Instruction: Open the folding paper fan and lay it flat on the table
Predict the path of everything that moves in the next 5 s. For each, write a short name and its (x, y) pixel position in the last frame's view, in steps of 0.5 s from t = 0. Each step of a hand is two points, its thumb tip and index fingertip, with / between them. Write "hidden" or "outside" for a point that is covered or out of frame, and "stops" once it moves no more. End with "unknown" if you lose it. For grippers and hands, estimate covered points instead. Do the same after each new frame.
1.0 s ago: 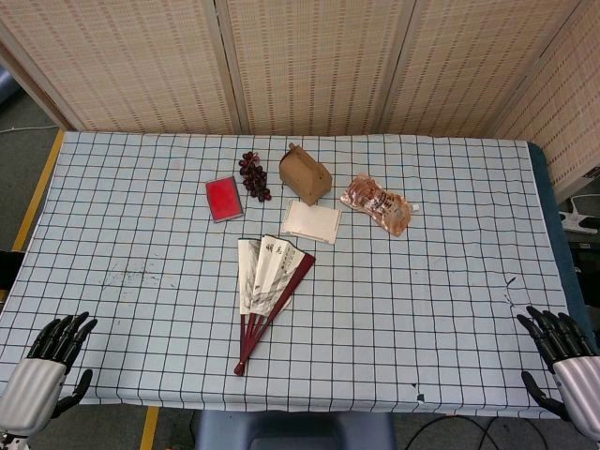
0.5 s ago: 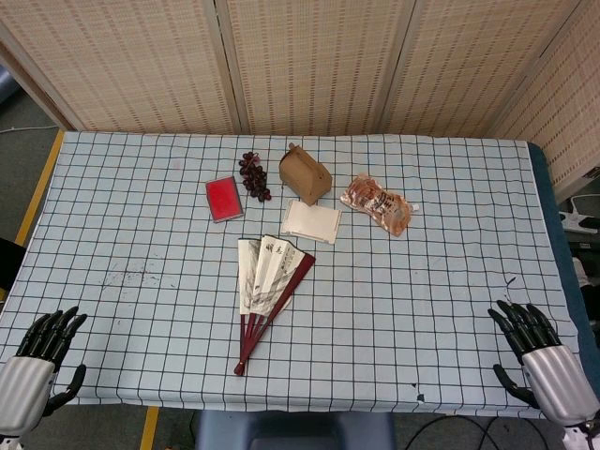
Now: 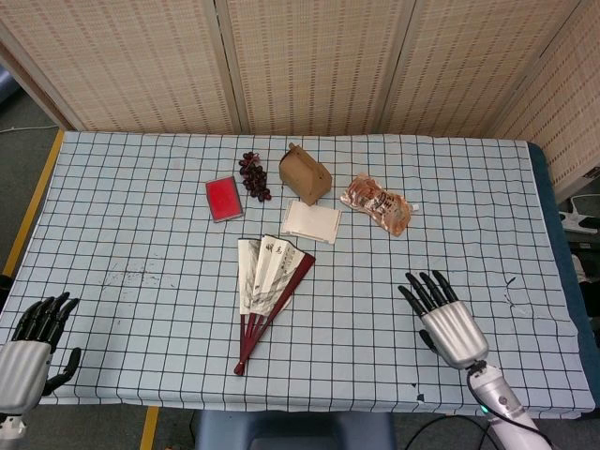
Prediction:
folding paper fan: (267, 287) (267, 287) (267, 287) (267, 289) (262, 292) (244, 295) (214, 296) (202, 298) (220, 284) (229, 270) (235, 277)
left robot hand: (77, 349)/(78, 299) (74, 336)/(74, 287) (72, 335)/(72, 286) (75, 337)/(75, 289) (91, 345)/(95, 298) (123, 346)/(127, 305) (186, 342)/(183, 293) (177, 321)/(182, 292) (157, 312)/(163, 293) (139, 308)/(143, 293) (139, 310)/(143, 298)
right robot hand: (421, 331)/(398, 287) (331, 308)/(311, 278) (294, 308)/(279, 283) (280, 307)/(271, 288) (266, 302)/(264, 286) (256, 295)/(255, 284) (235, 290)/(233, 281) (231, 294)/(228, 286) (252, 282)/(249, 274) (281, 282)/(275, 274) (311, 297)/(305, 287)

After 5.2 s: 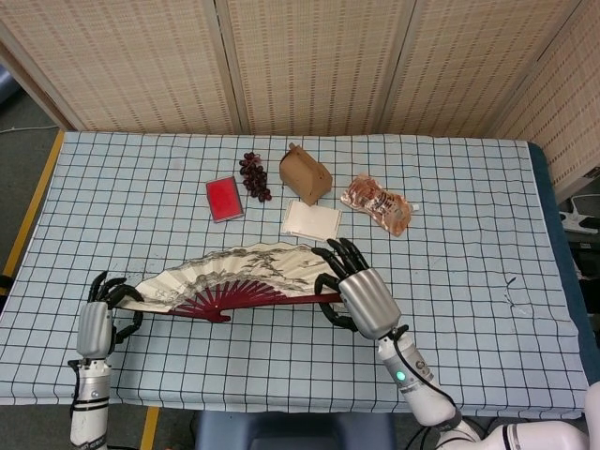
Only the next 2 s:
folding paper fan: (237, 280) (240, 287) (238, 295) (228, 313) (238, 323)
left robot hand: (140, 311)/(143, 300) (141, 326)/(144, 295) (134, 339)/(137, 288) (121, 357)/(133, 306) (134, 382)/(156, 337)
right robot hand: (322, 303)/(317, 292) (357, 328)/(344, 298) (391, 345)/(371, 295) (426, 346)/(410, 291) (439, 352)/(424, 298)

